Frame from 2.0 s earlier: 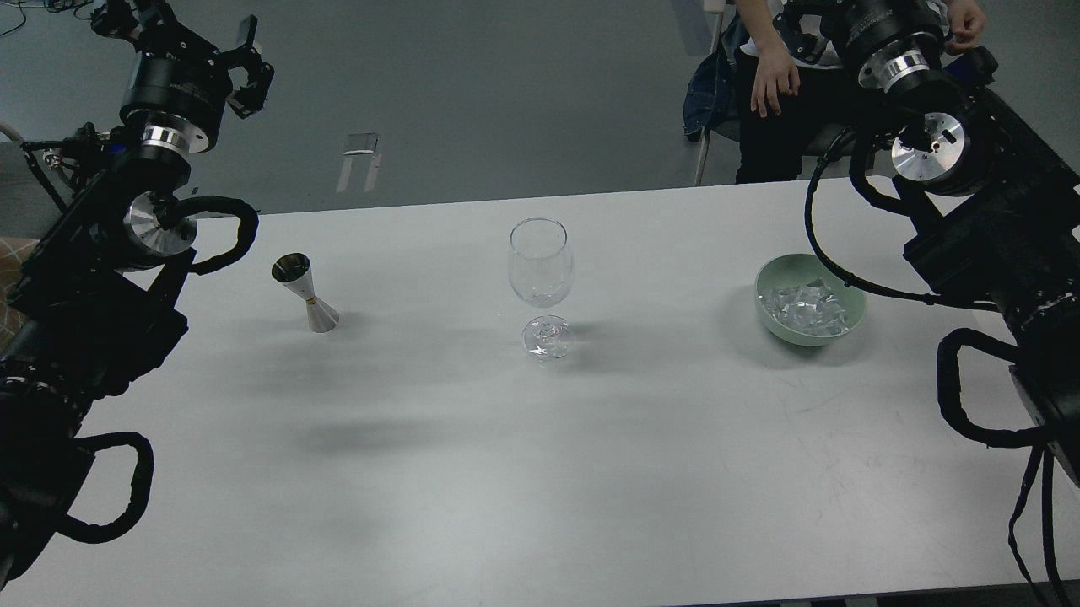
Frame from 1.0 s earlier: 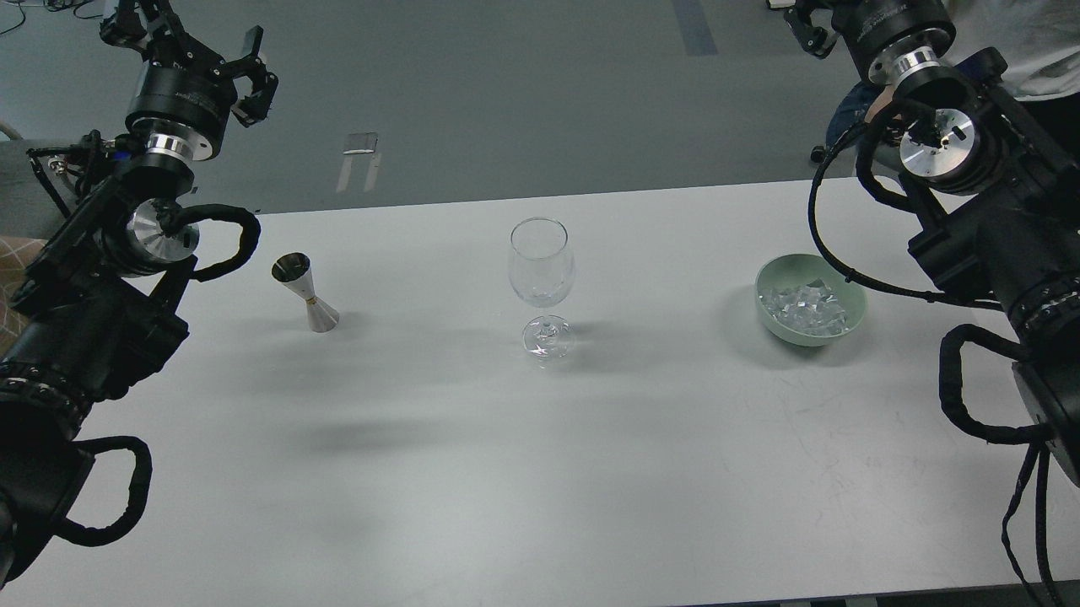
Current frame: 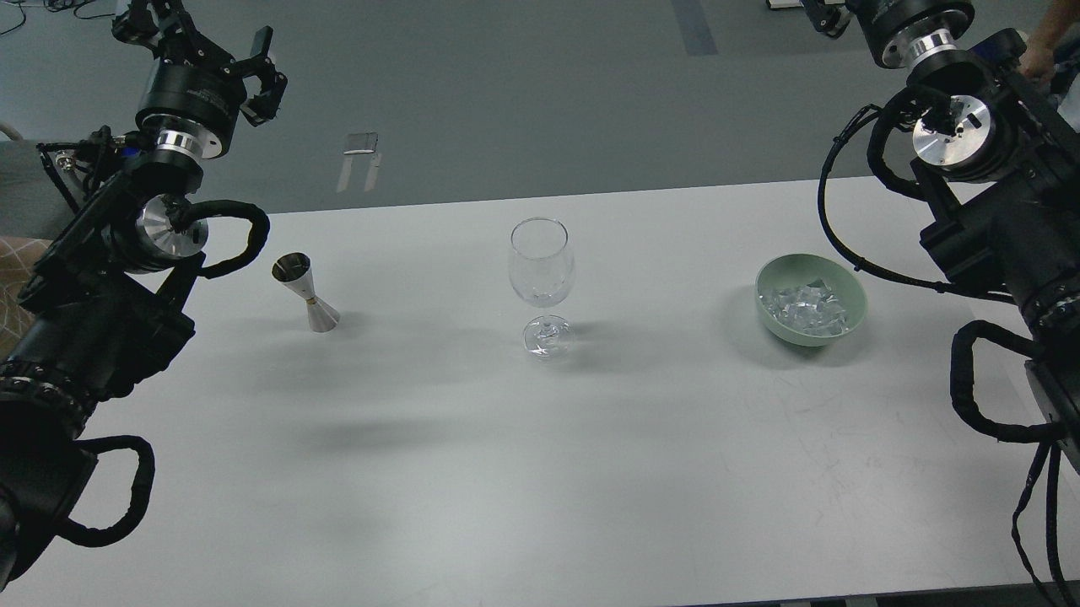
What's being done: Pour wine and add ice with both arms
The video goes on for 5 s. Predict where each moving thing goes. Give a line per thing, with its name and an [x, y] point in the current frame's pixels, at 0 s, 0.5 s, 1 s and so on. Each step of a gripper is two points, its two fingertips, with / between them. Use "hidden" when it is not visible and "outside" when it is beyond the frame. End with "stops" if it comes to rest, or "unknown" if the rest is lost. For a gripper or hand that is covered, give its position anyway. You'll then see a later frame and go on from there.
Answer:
robot's left gripper: outside/[261, 27] outside/[236, 7] [32, 33]/[144, 88] [19, 153]/[135, 189] [111, 286]/[201, 294] [183, 312]/[263, 315] [219, 321]/[288, 321] [269, 299]/[305, 299] [272, 306]/[312, 308] [292, 299]/[330, 304] [291, 286]/[329, 292]
robot's right gripper: outside outside outside outside outside outside outside/[853, 3] outside/[863, 7] outside/[861, 15] stops

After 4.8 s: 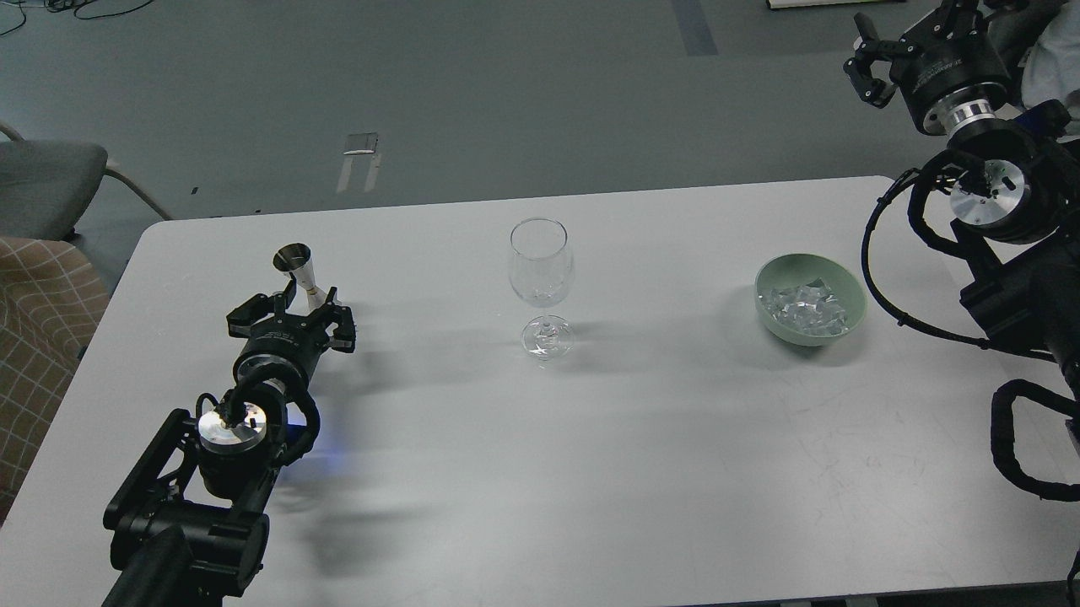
steel jigger: [305, 283] [307, 281] [307, 280] [307, 280] [306, 280] [306, 279] [307, 278] [309, 277] [310, 276] [309, 273] [307, 255]
robot's left gripper: [293, 287]/[330, 293] [268, 290]/[305, 295] [272, 285]/[310, 291] [276, 281]/[313, 287] [277, 280]/[313, 285] [284, 275]/[320, 281] [283, 268]/[317, 273] [291, 262]/[331, 269] [295, 266]/[322, 271] [299, 260]/[323, 264] [301, 255]/[318, 258]

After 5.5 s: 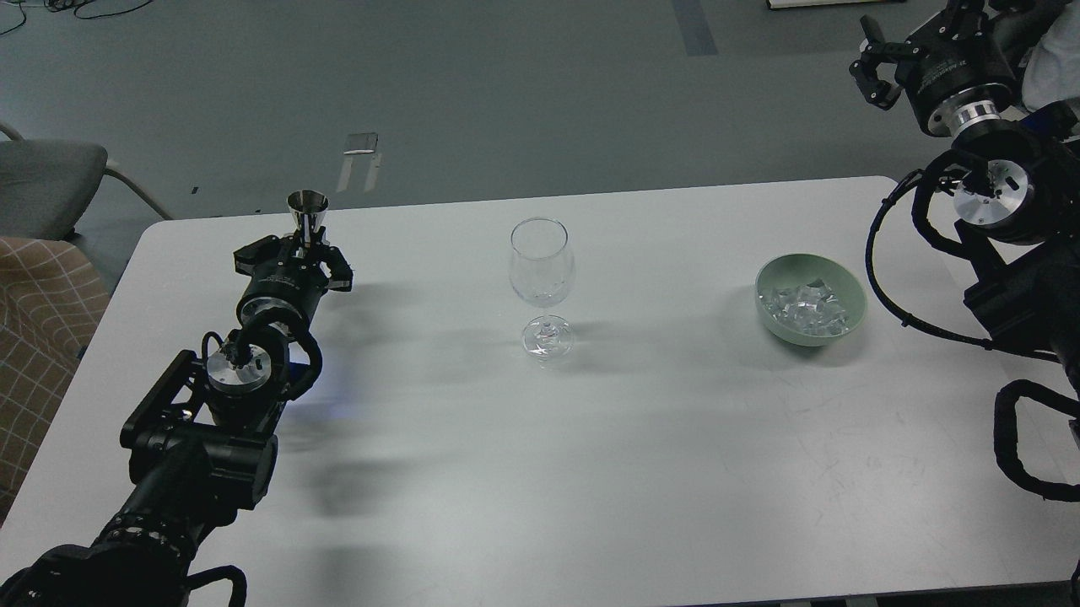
steel jigger: [307, 229] [318, 174] [341, 120] [378, 112] [416, 136] [445, 166] [466, 186] [474, 191] [474, 191] [469, 181] [467, 167]
robot's left gripper: [307, 236]/[312, 237] [325, 166]/[325, 166] [341, 117]/[341, 117] [391, 117]/[391, 117] [433, 141]/[433, 141] [459, 163]/[459, 163] [466, 180]/[466, 180] [481, 182]/[481, 182] [469, 182]/[469, 182] [469, 175]/[469, 175] [465, 154]/[465, 154]
robot's right gripper: outside/[870, 19] outside/[871, 21] outside/[881, 22] outside/[889, 33] outside/[894, 35] outside/[897, 38] stops

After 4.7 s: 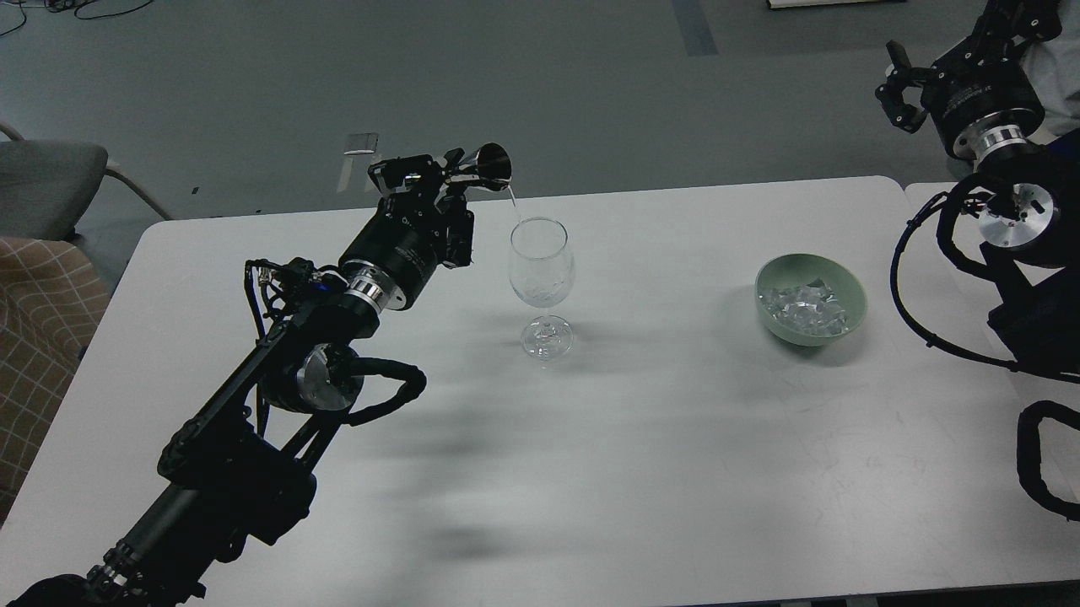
steel jigger: [464, 172] [469, 162] [477, 161] [470, 151] [478, 138] [478, 141] [446, 127] [290, 114] [255, 200] [260, 258] [285, 278]
robot's left gripper: [463, 160]/[463, 160] [470, 146]/[470, 146] [475, 142]/[475, 142] [467, 130]/[467, 130] [473, 114]/[473, 114] [475, 114]/[475, 114] [449, 107]/[449, 107] [287, 104]/[287, 104] [260, 207]/[260, 207] [263, 258]/[263, 258] [272, 275]/[302, 280]
robot's right gripper: outside/[896, 44] outside/[896, 43] outside/[897, 42] outside/[896, 43] outside/[901, 41] outside/[904, 44] outside/[913, 42] [997, 3]/[915, 68] [1000, 22]/[920, 86] stops

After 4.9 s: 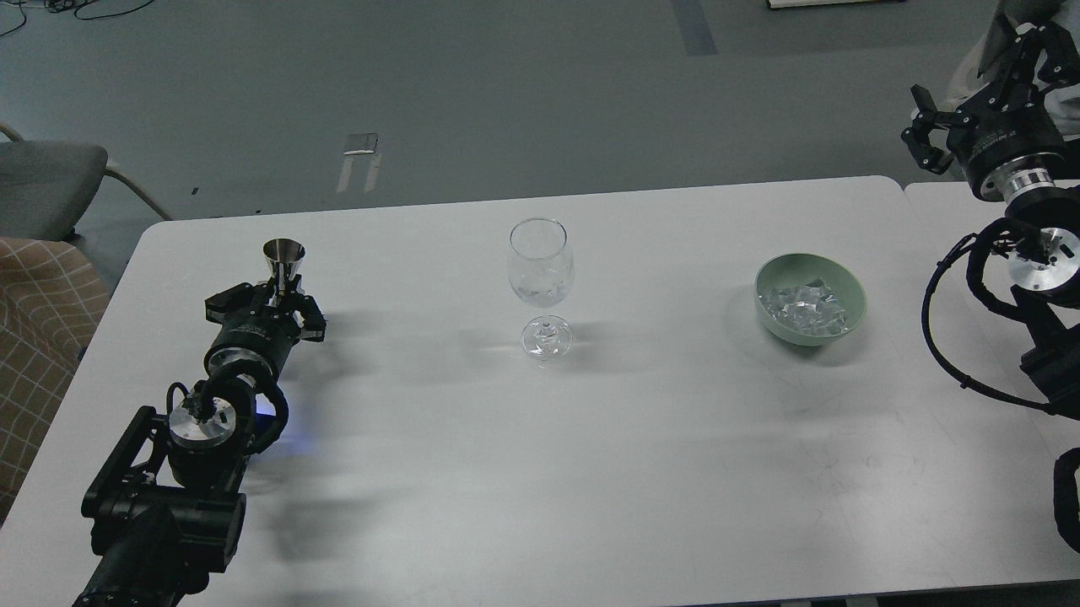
robot's left gripper: [274, 275]/[298, 279] [264, 274]/[307, 283] [257, 233]/[320, 247] [207, 172]/[289, 195] [174, 119]/[268, 154] [192, 28]/[276, 84] [179, 16]/[256, 80] [187, 29]/[263, 92] [193, 33]/[266, 96] [191, 47]/[263, 108] [189, 56]/[260, 116]
robot's right gripper: [1001, 25]/[921, 89] [999, 29]/[920, 93] [1002, 27]/[922, 91] [1013, 12]/[932, 79] outside/[924, 70] [876, 84]/[895, 134] [763, 197]/[821, 181] [793, 266]/[824, 253] [797, 297]/[829, 283] [805, 306]/[817, 301] [806, 301]/[808, 300]

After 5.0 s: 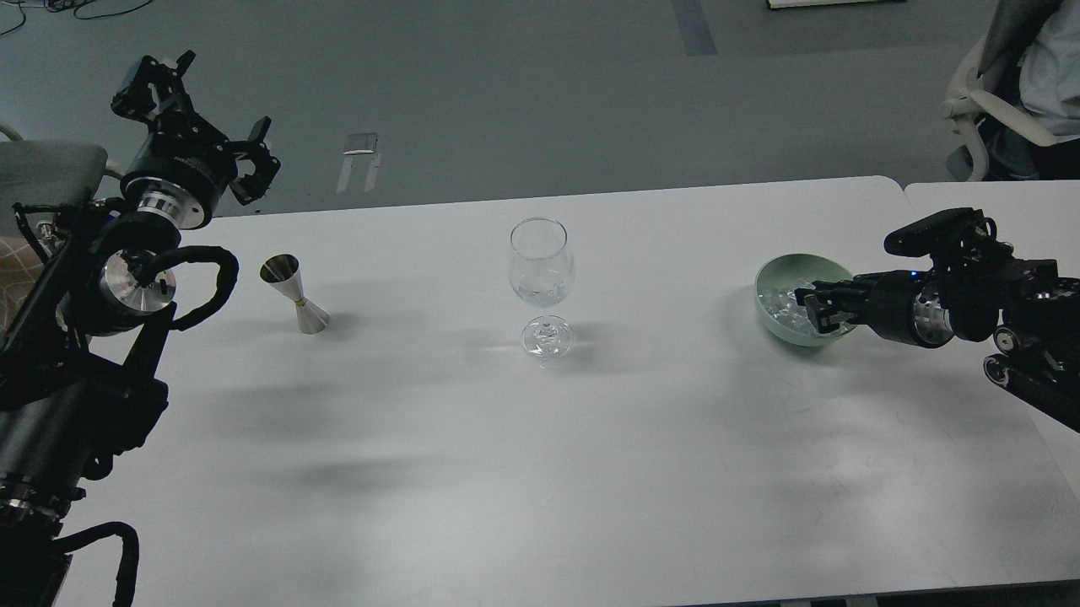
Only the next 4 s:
clear ice cube: [800, 295] [807, 223] [681, 130] [566, 174] [530, 198] [532, 222] [540, 279] [542, 288] [542, 288]
robot's left gripper: [189, 57]/[260, 117] [191, 59]/[261, 119] [198, 42]/[270, 104] [195, 41]/[268, 103] [195, 45]/[268, 106] [194, 46]/[267, 107] [194, 47]/[266, 108] [195, 46]/[267, 108] [172, 31]/[245, 94]
robot's right gripper: [806, 301]/[807, 300] [809, 233]/[812, 231] [662, 143]/[665, 141] [529, 199]/[533, 196] [537, 219]/[541, 214] [532, 226]/[546, 212] [519, 223]/[561, 184] outside outside

